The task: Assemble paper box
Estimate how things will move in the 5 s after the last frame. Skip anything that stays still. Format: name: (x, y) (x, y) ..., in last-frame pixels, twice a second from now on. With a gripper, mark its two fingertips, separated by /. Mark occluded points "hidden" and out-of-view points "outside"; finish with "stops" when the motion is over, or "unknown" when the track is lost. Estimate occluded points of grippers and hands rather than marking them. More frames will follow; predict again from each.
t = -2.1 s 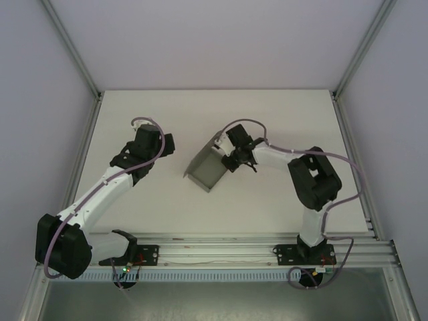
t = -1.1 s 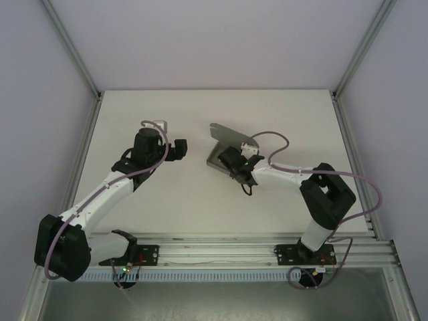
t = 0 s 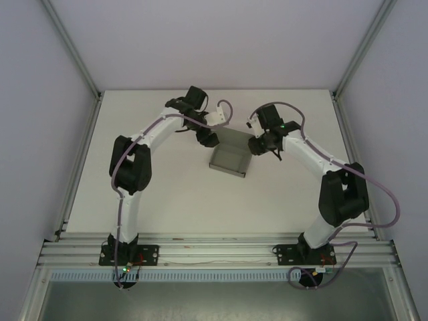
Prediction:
grey paper box: (231, 152) (234, 151) (234, 144) (234, 137) (235, 128) (237, 126) (236, 126) (236, 140) (235, 153) (234, 154) (231, 152)
robot's left gripper: (216, 128)/(220, 142) (219, 136)/(219, 136) (221, 127)/(221, 127) (218, 130)/(218, 130) (213, 129)/(219, 130) (208, 125)/(226, 131) (227, 119)/(234, 123) (221, 136)/(222, 137) (222, 142)/(223, 143) (223, 144)/(223, 145) (221, 139)/(222, 140)
robot's right gripper: (250, 148)/(254, 144) (253, 145)/(253, 144) (251, 136)/(251, 136) (243, 137)/(244, 137) (246, 129)/(261, 128) (250, 135)/(269, 133) (256, 139)/(275, 138) (258, 144)/(274, 142) (247, 159)/(257, 158) (246, 159)/(249, 158) (243, 161)/(244, 161)

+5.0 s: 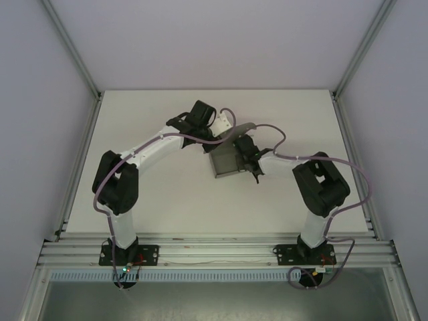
grey paper box: (231, 152) (233, 152) (232, 152) (232, 151) (232, 151) (231, 148) (230, 141) (229, 139) (227, 140) (223, 147) (219, 151)
robot's left gripper: (221, 139)/(222, 140) (221, 139)/(222, 139) (223, 141)/(223, 141) (224, 142)/(224, 143) (218, 133)/(223, 148) (213, 136)/(214, 137) (216, 126)/(217, 126) (218, 128)/(218, 128) (215, 136)/(218, 136) (201, 140)/(223, 142) (187, 134)/(207, 130)
robot's right gripper: (243, 161)/(244, 161) (243, 161)/(250, 159) (244, 151)/(265, 144) (245, 142)/(255, 133) (248, 138)/(248, 137) (249, 138)/(249, 138) (245, 132)/(245, 132) (243, 133)/(243, 133) (241, 140)/(241, 140) (236, 145)/(236, 145) (234, 147)/(234, 147)

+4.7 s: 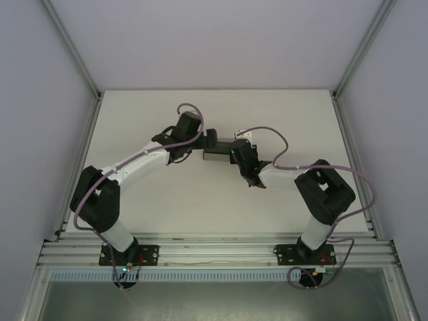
grey paper box: (221, 150) (218, 152) (220, 154) (219, 155) (216, 156) (214, 154) (221, 143) (225, 144) (228, 143) (230, 143) (225, 154)
robot's left gripper: (191, 136)/(214, 135) (196, 143)/(212, 140) (202, 149)/(213, 146) (203, 149)/(208, 147) (200, 147)/(202, 146) (199, 147)/(202, 146) (196, 125)/(212, 135) (210, 137)/(216, 162) (211, 141)/(214, 155) (213, 141)/(215, 152) (208, 156)/(209, 165)
robot's right gripper: (235, 146)/(236, 146) (232, 151)/(233, 150) (233, 167)/(244, 161) (236, 169)/(257, 163) (227, 151)/(243, 155) (220, 148)/(225, 151) (225, 138)/(230, 143) (233, 135)/(237, 143) (233, 136)/(238, 146) (234, 132)/(243, 154) (268, 120)/(289, 124)

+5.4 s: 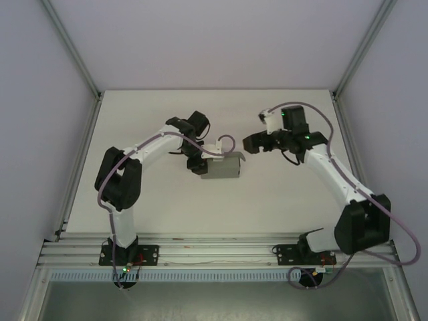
robot's left gripper: (207, 163)/(207, 171) (208, 163)/(208, 171) (208, 161)/(209, 170) (208, 161)/(209, 169) (208, 149)/(213, 169) (192, 147)/(203, 157) (200, 154)/(201, 154) (202, 154)/(202, 154) (201, 155)/(202, 155) (203, 154)/(203, 154) (204, 166)/(204, 166)
robot's right gripper: (243, 145)/(256, 134) (236, 158)/(239, 153) (237, 152)/(237, 152) (236, 152)/(236, 152) (235, 153)/(235, 153) (235, 155)/(235, 155) (235, 156)/(235, 156) (235, 159)/(235, 159) (234, 160)/(235, 160) stops

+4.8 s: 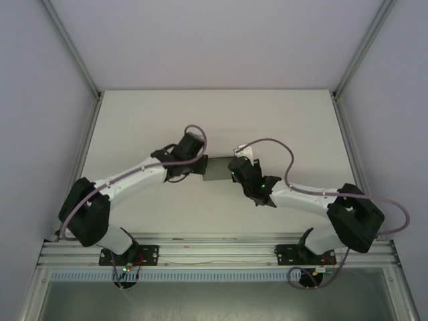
robot's left gripper: (204, 164)/(204, 164) (204, 165)/(204, 165) (206, 162)/(206, 162) (202, 162)/(209, 164) (199, 161)/(221, 171) (195, 163)/(214, 166) (207, 168)/(215, 169) (209, 165)/(213, 166) (200, 160)/(215, 162) (179, 136)/(203, 137) (148, 153)/(172, 149)
robot's right gripper: (237, 162)/(237, 162) (232, 167)/(244, 161) (234, 147)/(251, 143) (237, 155)/(252, 154) (238, 155)/(250, 155) (238, 155)/(249, 155) (238, 157)/(242, 156) (239, 154)/(240, 154) (233, 157)/(241, 153) (222, 156)/(236, 137) (223, 172)/(221, 153)

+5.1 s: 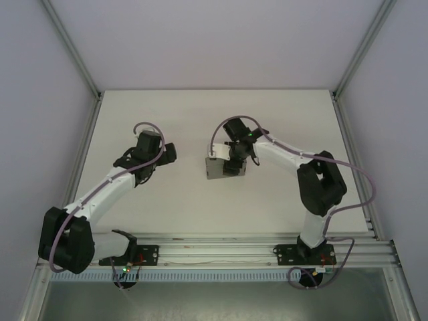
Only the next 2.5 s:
grey paper box: (225, 167) (226, 148) (227, 159) stops
robot's left gripper: (147, 153)/(171, 149) (142, 155)/(166, 150) (140, 156)/(165, 151) (114, 150)/(138, 141) (118, 153)/(141, 148) (120, 149)/(143, 144)
robot's right gripper: (223, 171)/(220, 155) (221, 154)/(220, 144) (226, 174)/(222, 152) (260, 144)/(282, 132) (288, 156)/(312, 157) (290, 146)/(314, 148)

